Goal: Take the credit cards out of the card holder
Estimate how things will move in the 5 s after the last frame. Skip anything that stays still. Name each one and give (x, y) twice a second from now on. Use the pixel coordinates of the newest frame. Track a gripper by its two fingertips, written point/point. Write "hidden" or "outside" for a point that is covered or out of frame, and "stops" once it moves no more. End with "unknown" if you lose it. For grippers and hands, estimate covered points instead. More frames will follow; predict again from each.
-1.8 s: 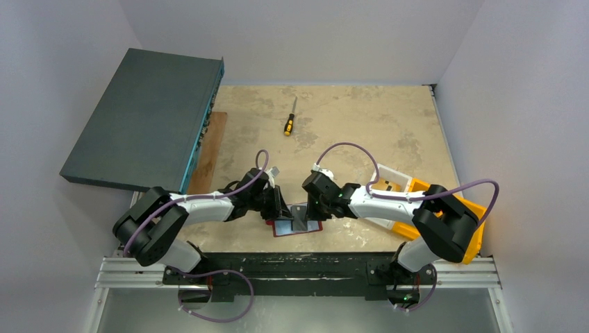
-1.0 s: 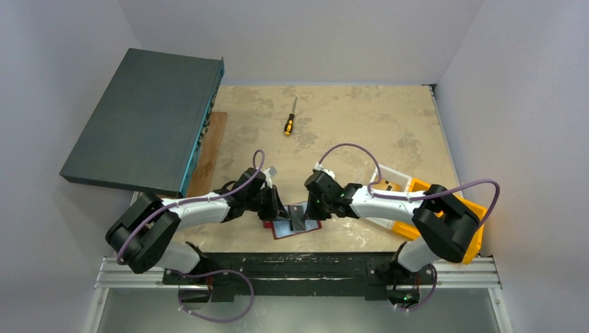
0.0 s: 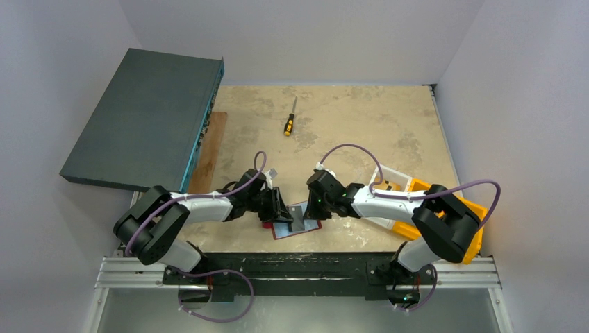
black credit card: (295, 218) (294, 218) (292, 219) (288, 218) (282, 214) (284, 189) (291, 178) (293, 178) (298, 180) (328, 171) (417, 216)
robot's left gripper: (288, 220)/(292, 218) (291, 217)/(291, 217) (286, 219)/(286, 219) (280, 221)/(281, 221) (277, 216)/(277, 216) (277, 195)/(277, 194) (283, 181)/(283, 181) (284, 181)/(285, 181) (281, 183)/(286, 180) (266, 185)/(278, 182) (269, 190)/(282, 189)
robot's right gripper: (306, 216)/(307, 216) (305, 216)/(306, 216) (304, 215)/(305, 216) (304, 215)/(305, 215) (306, 210)/(312, 210) (300, 172)/(316, 174) (293, 174)/(299, 171) (292, 176)/(293, 175) (294, 179)/(294, 179) (326, 169)/(326, 170) (390, 184)/(391, 185)

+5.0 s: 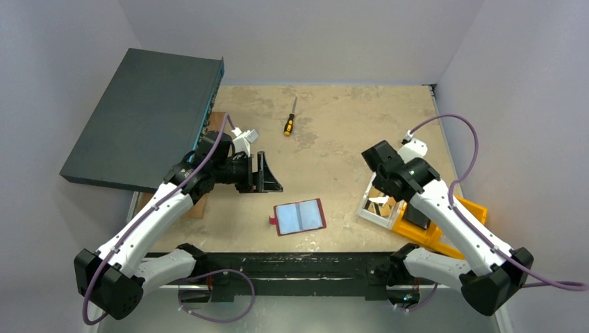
robot's left gripper: (269, 190)/(282, 188) (270, 189)/(283, 188) (271, 188)/(284, 187) (272, 187)/(286, 186) (273, 189)/(289, 190) (282, 204)/(301, 209) (301, 211)/(319, 221) (302, 212)/(317, 221) (309, 214)/(314, 217) (303, 215)/(304, 216) (295, 217)/(296, 218)
robot's right gripper: (386, 183)/(388, 183) (419, 193)/(420, 193) (431, 198)/(432, 199) (425, 194)/(436, 202) (405, 164)/(428, 181) (359, 159)/(385, 170) (356, 159)/(381, 169) (354, 161)/(379, 172) (351, 161)/(375, 172) (326, 185)/(347, 192) (312, 196)/(323, 199)

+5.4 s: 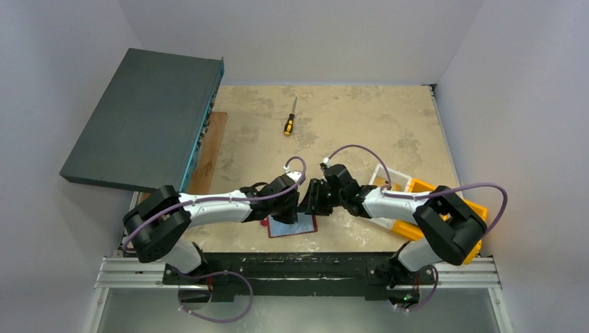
robot's left gripper: (296, 219)/(297, 219) (292, 217)/(298, 218) (271, 214)/(278, 216) (263, 216)/(270, 218) (268, 216)/(278, 219) (297, 213)/(311, 221) (299, 217)/(312, 225) (296, 221)/(307, 227) (299, 221)/(305, 224) (297, 220)/(298, 221) (299, 224)/(299, 224)
robot's right gripper: (297, 209)/(304, 211) (296, 211)/(299, 212) (277, 209)/(285, 210) (269, 219)/(278, 220) (278, 193)/(294, 197) (319, 179)/(341, 189) (332, 182)/(354, 195) (331, 182)/(353, 195) (329, 183)/(350, 195) (320, 188)/(338, 197) (304, 203)/(314, 206)

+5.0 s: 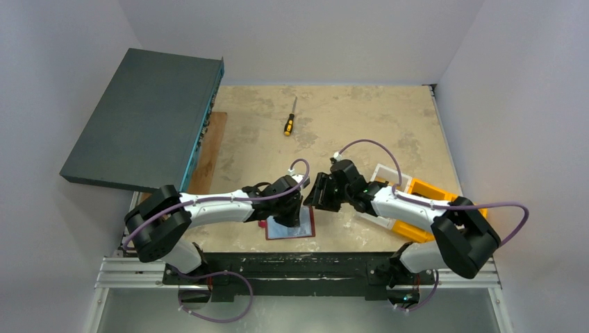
robot's left gripper: (299, 223)/(299, 224) (303, 223)/(303, 223) (301, 222)/(304, 223) (291, 217)/(296, 219) (279, 217)/(285, 219) (276, 218)/(283, 221) (285, 217)/(292, 218) (293, 223)/(298, 222) stops
robot's right gripper: (304, 202)/(315, 206) (301, 206)/(309, 208) (301, 206)/(305, 207) (295, 210)/(305, 212) (279, 218)/(289, 219) (273, 221)/(284, 223) (287, 204)/(297, 207) (309, 214)/(313, 215) (310, 222)/(312, 222) stops

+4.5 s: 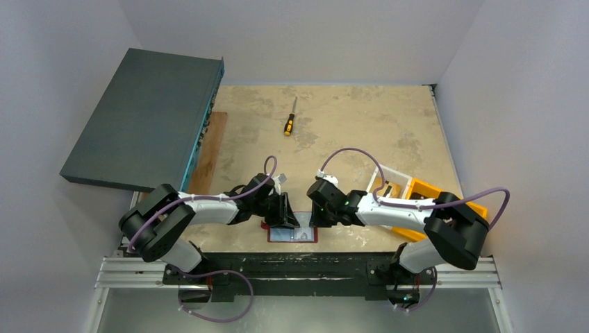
red card holder: (293, 227) (291, 228) (291, 230) (288, 230) (286, 229) (286, 229) (286, 230) (284, 230) (278, 230) stops
robot's left gripper: (294, 226)/(299, 225) (294, 227)/(298, 225) (292, 229)/(293, 228) (290, 229)/(291, 229) (285, 228)/(285, 228) (283, 229)/(284, 229) (277, 227)/(277, 226) (279, 226)/(280, 226) (272, 226)/(276, 225) (273, 231)/(275, 230) (276, 231)/(278, 230)
robot's right gripper: (310, 224)/(311, 224) (308, 223)/(310, 223) (305, 222)/(307, 222) (305, 222)/(306, 222) (304, 222)/(305, 222) (304, 222)/(305, 222) (304, 223)/(305, 223) (300, 224)/(302, 224) (294, 226)/(295, 227) stops

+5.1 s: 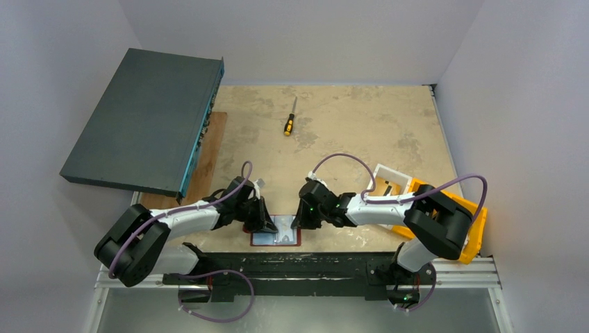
red card holder: (275, 230) (280, 230) (280, 230) (282, 230) (285, 230) (288, 231) (288, 231) (288, 231) (281, 231) stops
robot's right gripper: (294, 226)/(295, 226) (300, 223)/(301, 223) (302, 223)/(303, 223) (300, 223)/(304, 224) (310, 225)/(316, 225) (311, 225)/(316, 225) (307, 224)/(312, 224) (305, 226)/(308, 225) (301, 226)/(303, 226) stops

